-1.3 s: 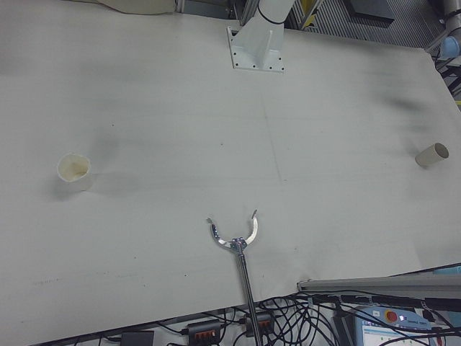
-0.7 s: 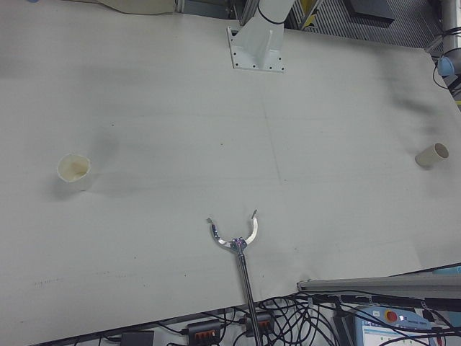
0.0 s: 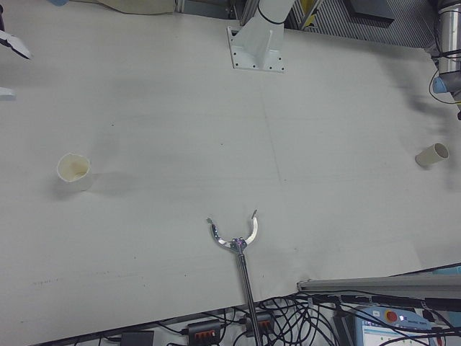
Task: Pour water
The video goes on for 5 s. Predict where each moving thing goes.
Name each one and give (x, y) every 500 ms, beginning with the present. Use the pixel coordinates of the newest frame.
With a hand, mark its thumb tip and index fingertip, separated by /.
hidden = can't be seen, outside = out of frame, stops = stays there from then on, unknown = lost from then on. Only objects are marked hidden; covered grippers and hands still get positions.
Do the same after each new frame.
left robot hand: (31, 58)/(15, 95) (53, 63)/(41, 100) (76, 69)/(68, 105) (92, 73)/(87, 109) (96, 74)/(89, 114) (98, 75)/(90, 117) (99, 76)/(90, 121) (99, 77)/(89, 124) (100, 77)/(88, 126) stops
right robot hand: outside outside outside outside (441, 133)/(460, 170) (441, 134)/(460, 170) (440, 135)/(460, 171) (440, 135)/(460, 171) (436, 137)/(457, 173) (430, 138)/(452, 174) (425, 140)/(447, 176)

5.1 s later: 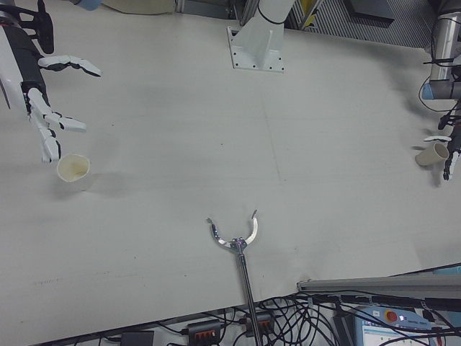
gray-beige cup: (431, 155) (433, 154) (435, 153) (438, 152) (444, 150) (445, 148) (447, 146) (448, 144) (449, 142) stops
left robot hand: (101, 75)/(86, 128) (101, 74)/(85, 128) (100, 73)/(84, 127) (86, 78)/(60, 137) (57, 95)/(16, 160) (58, 114)/(26, 171) (58, 133)/(37, 182) (62, 145)/(48, 188) (71, 146)/(62, 186) (78, 150)/(69, 189) (85, 154)/(76, 192)
right robot hand: (424, 140)/(446, 177) (423, 143)/(441, 169) (423, 146)/(437, 162) (425, 148)/(434, 156) (429, 148)/(437, 155) (431, 146)/(439, 153) (433, 144)/(441, 151) (434, 142)/(443, 149) (434, 139)/(444, 146) stops

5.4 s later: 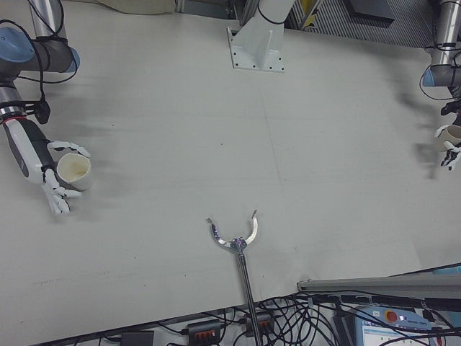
white cup with cream interior: (75, 172) (90, 177) (77, 156) (38, 99) (102, 62) (176, 35) hidden hidden hidden hidden hidden
gray-beige cup: (449, 138) (450, 135) (450, 134) (442, 136) (379, 128) (315, 120) hidden hidden (324, 143) (368, 146) (412, 149)
left robot hand: (89, 156)/(81, 195) (100, 164)/(103, 198) (91, 147)/(93, 180) (65, 96)/(66, 117) (131, 58)/(137, 76) (212, 34)/(225, 50) (279, 79)/(288, 91) (313, 111)/(322, 122) (308, 119)/(318, 130) outside outside
right robot hand: (435, 136)/(444, 142) (436, 133)/(446, 138) (436, 131)/(446, 137) (428, 132)/(436, 139) (366, 125)/(370, 132) (303, 117)/(300, 124) (291, 118)/(288, 127) (288, 126)/(285, 135) (312, 137)/(311, 145) (356, 140)/(358, 149) (399, 143)/(405, 152)

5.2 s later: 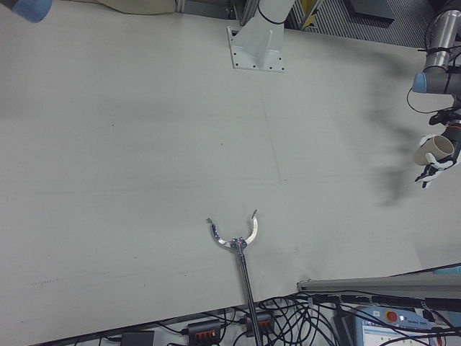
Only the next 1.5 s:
gray-beige cup: (433, 150) (435, 153) (438, 157) (439, 159)
right robot hand: (420, 145)/(427, 154) (422, 149)/(429, 160) (424, 153)/(430, 166) (426, 156)/(431, 170)

